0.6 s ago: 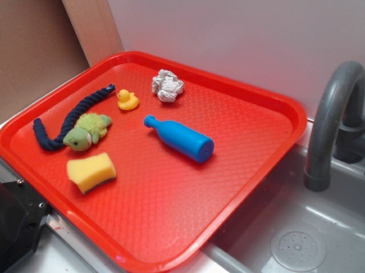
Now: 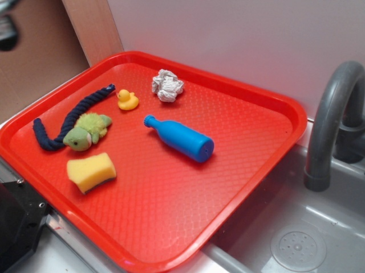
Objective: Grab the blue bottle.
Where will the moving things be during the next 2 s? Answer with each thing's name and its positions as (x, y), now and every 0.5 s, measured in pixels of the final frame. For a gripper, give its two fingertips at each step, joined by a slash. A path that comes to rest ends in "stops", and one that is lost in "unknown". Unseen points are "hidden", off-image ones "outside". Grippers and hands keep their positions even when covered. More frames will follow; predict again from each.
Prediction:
robot's right gripper: (8, 31)/(32, 35) (93, 39)/(141, 25) (154, 87)/(199, 71) (158, 121)/(200, 106) (168, 138)/(204, 123)

